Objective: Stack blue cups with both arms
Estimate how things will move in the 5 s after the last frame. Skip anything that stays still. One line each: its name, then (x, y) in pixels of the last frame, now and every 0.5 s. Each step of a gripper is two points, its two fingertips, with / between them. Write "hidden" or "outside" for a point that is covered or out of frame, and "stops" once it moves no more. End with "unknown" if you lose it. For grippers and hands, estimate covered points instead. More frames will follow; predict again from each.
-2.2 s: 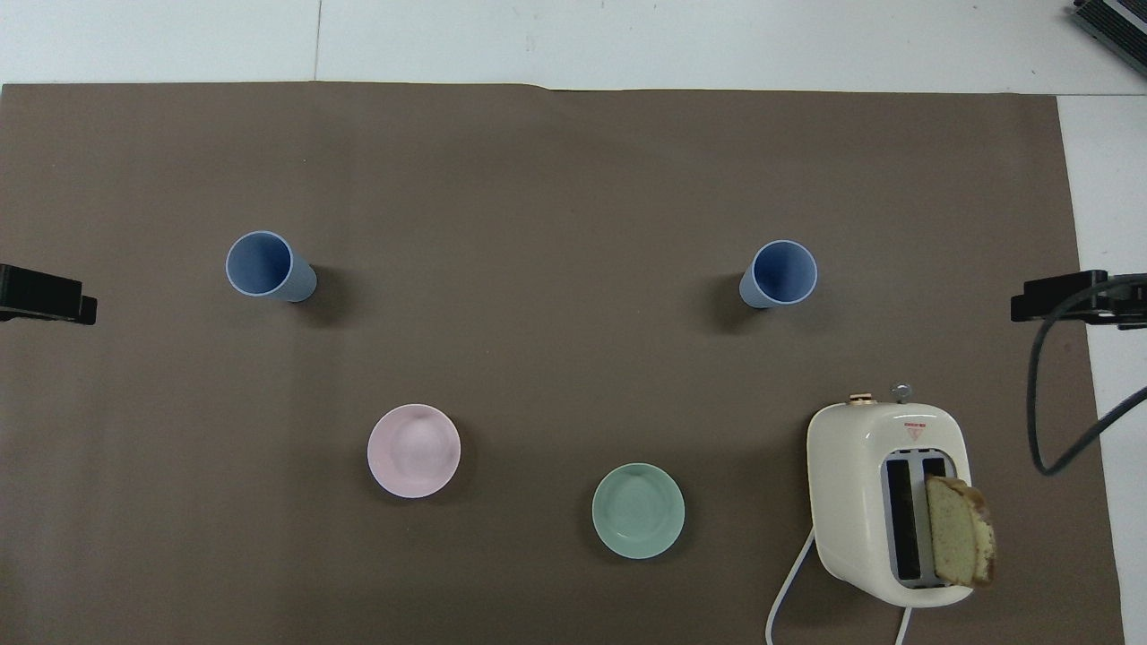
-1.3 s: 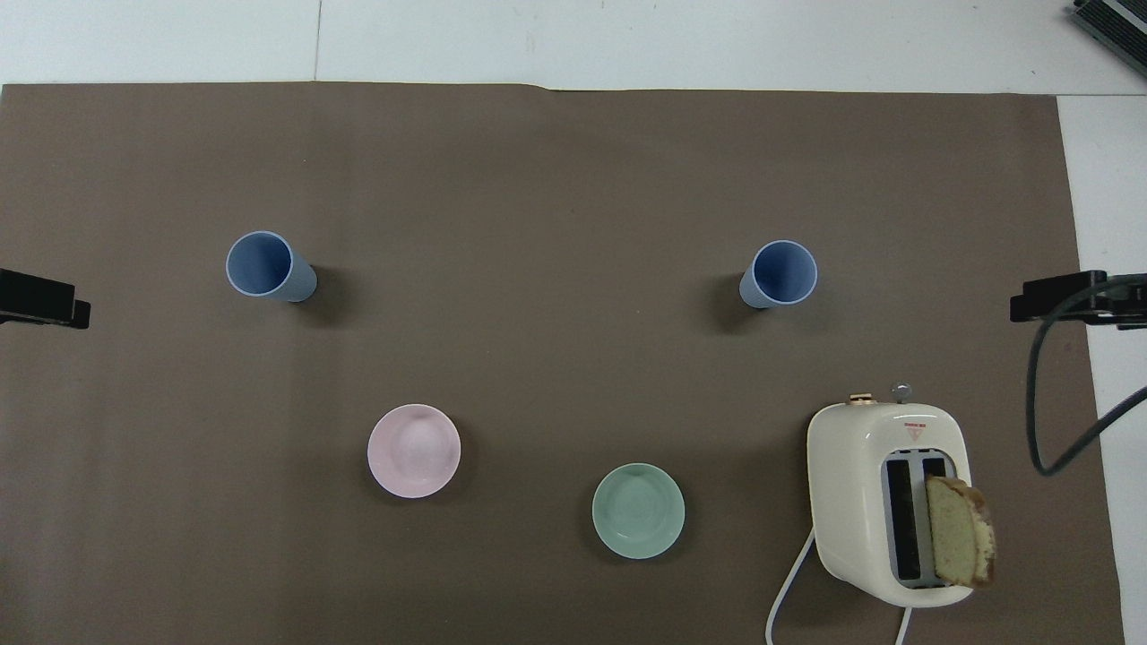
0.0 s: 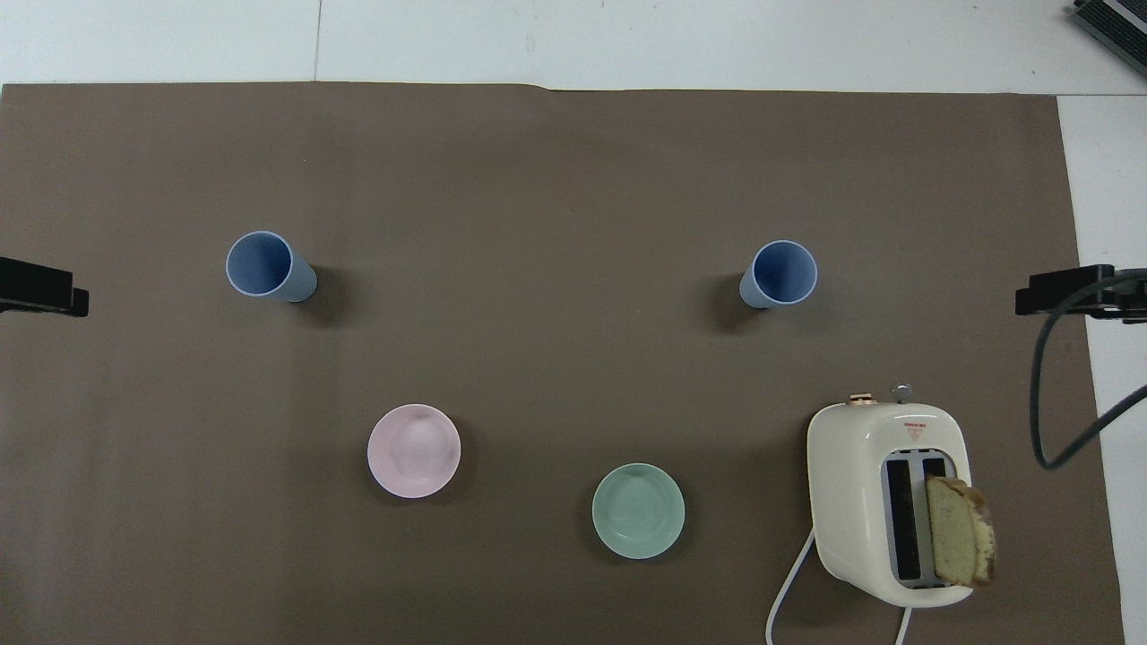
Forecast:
robot's left gripper: (73, 302)/outside (82, 288)/outside (89, 283)/outside (94, 278)/outside (94, 278)/outside (95, 278)/outside (91, 278)/outside (105, 244)/(12, 256) (186, 231)/(113, 246) (239, 244)/(174, 265) (257, 257)/(193, 275)

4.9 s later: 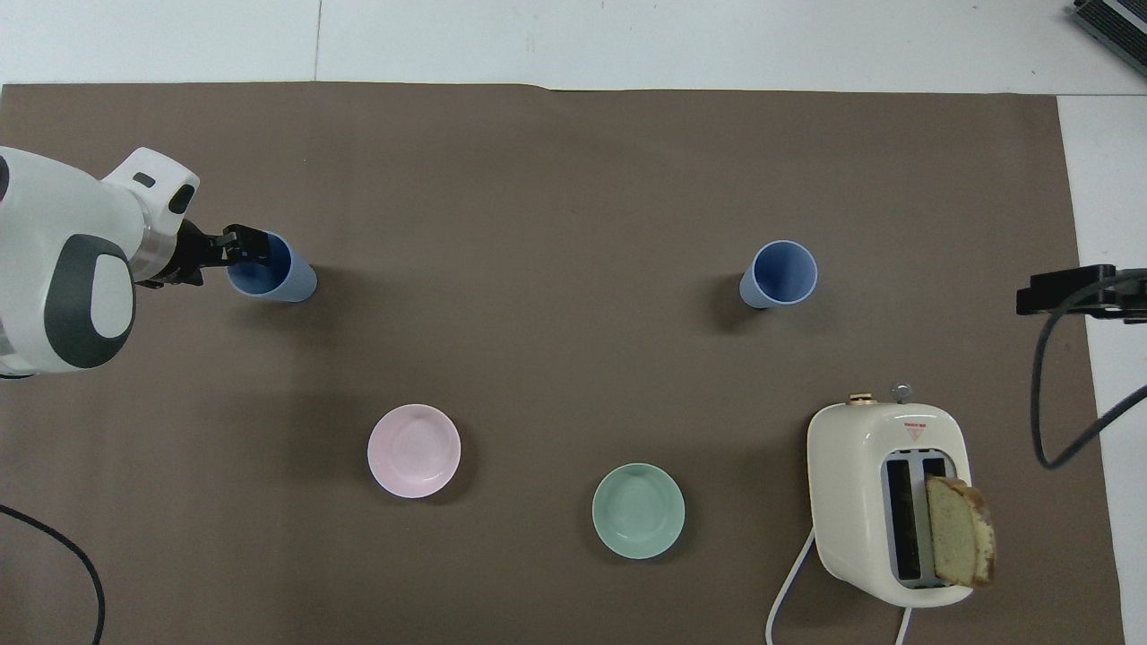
blue cup: (271, 267) (271, 267) (285, 258) (370, 252) (481, 279) (515, 297) (532, 307) stops
robot's left gripper: (259, 256)/(196, 275) (248, 263)/(210, 273) (236, 261)/(232, 261) (349, 261)/(345, 262) (457, 289)/(453, 291) (492, 305)/(488, 306) (503, 314)/(500, 315) (510, 306)/(483, 313) (466, 256)/(394, 272) (316, 257)/(230, 264) (217, 302)/(118, 297)
robot's right gripper: (1128, 310)/(1026, 302) (1128, 310)/(1026, 302) (1128, 310)/(1026, 302) (1128, 310)/(1026, 302) (1128, 310)/(1026, 302) (1127, 310)/(1025, 302) (1127, 310)/(1025, 302) (1127, 310)/(1026, 302) (1090, 305)/(996, 297) (988, 270)/(911, 263) (907, 260)/(837, 257)

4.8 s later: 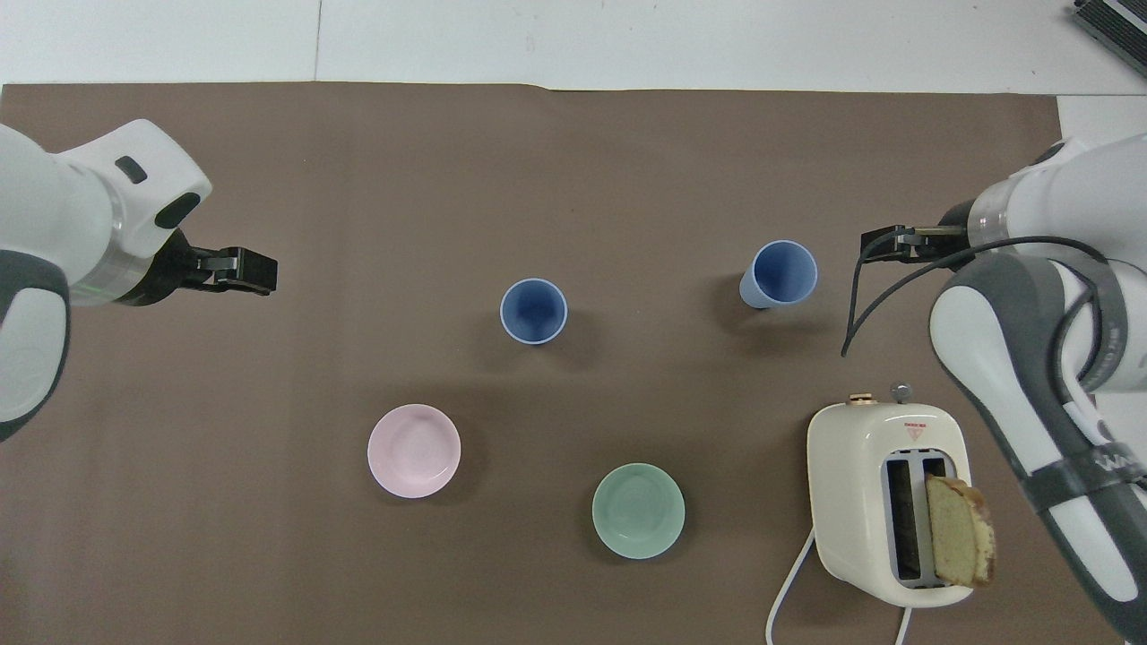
blue cup: (778, 274) (778, 274) (778, 274) (778, 274) (779, 271) (783, 262) (773, 233) (707, 231) (628, 248) (576, 265) (555, 280)
robot's left gripper: (256, 284)/(162, 283) (181, 313)/(80, 306) (171, 316)/(69, 312) (127, 342)/(18, 341) (113, 347)/(1, 346) stops
robot's right gripper: (938, 258)/(866, 255) (879, 265)/(812, 261) (870, 263)/(806, 259) (851, 270)/(790, 266) (825, 272)/(796, 270) (812, 269)/(809, 269) (825, 237)/(822, 237) (742, 239)/(739, 238) (663, 257)/(659, 256) (610, 280)/(606, 279) (593, 291)/(589, 290)

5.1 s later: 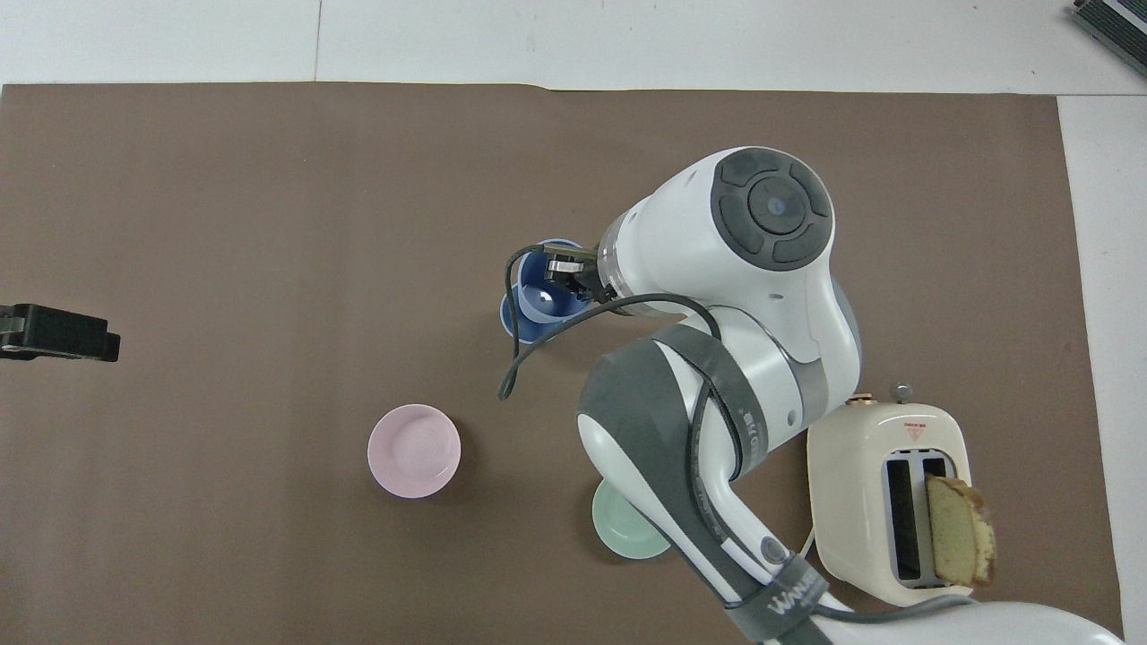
blue cup: (552, 283) (539, 298) (538, 300) (541, 304) (536, 313) stops
robot's right gripper: (591, 292)/(587, 292) (574, 308)/(571, 307) (574, 310)/(571, 309) (579, 313)/(576, 313) (596, 311)/(556, 303) (616, 310)/(545, 296) (712, 281)/(638, 269) (840, 267)/(759, 259) (970, 279)/(879, 270) (1040, 293)/(944, 278) (1077, 303)/(978, 289)

